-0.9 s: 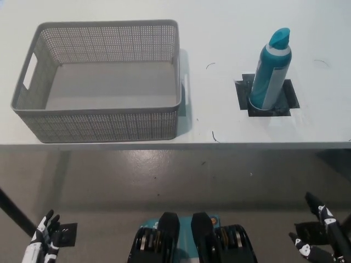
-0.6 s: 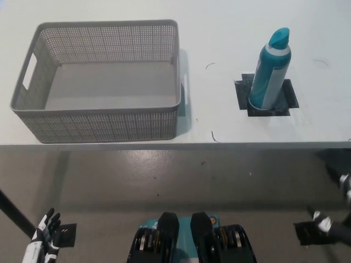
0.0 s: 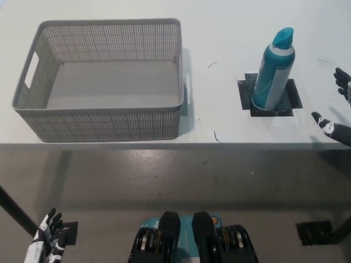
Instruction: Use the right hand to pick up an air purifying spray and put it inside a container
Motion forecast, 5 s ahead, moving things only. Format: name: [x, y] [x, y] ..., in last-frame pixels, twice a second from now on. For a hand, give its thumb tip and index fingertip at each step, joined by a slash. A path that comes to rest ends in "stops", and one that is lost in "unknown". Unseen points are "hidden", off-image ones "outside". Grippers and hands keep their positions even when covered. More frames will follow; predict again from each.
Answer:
teal spray can: [271, 71] [271, 71] [271, 71] [265, 69] [263, 67] [263, 60] [254, 24] [200, 1] [125, 34] [107, 64] [80, 104]
left robot hand: [66, 228]/[54, 208] [67, 228]/[55, 207] [67, 228]/[55, 206] [70, 229]/[56, 205] [76, 232]/[59, 206] [82, 231]/[66, 205] [85, 230]/[69, 204] [86, 229]/[71, 204] [90, 228]/[76, 202] [92, 225]/[78, 199] [93, 230]/[78, 203]
right robot hand: [313, 113]/[337, 68] [294, 113]/[316, 71] [269, 112]/[292, 74] [251, 107]/[276, 72] [246, 90]/[273, 69] [245, 74]/[272, 68] [239, 27]/[268, 28] [195, 1]/[221, 1] [117, 48]/[148, 43] [106, 67]/[121, 37] [87, 76]/[97, 39]

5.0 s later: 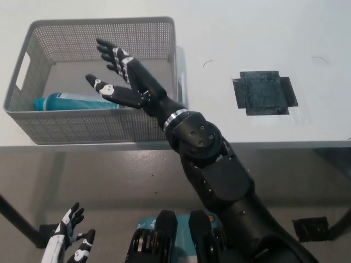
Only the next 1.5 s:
left robot hand: [93, 230]/[78, 203] [88, 238]/[74, 213] [88, 244]/[73, 219] [86, 244]/[73, 220]
right robot hand: [87, 76]/[97, 39] [130, 44]/[146, 0] [238, 127]/[276, 96] [295, 241]/[295, 221]

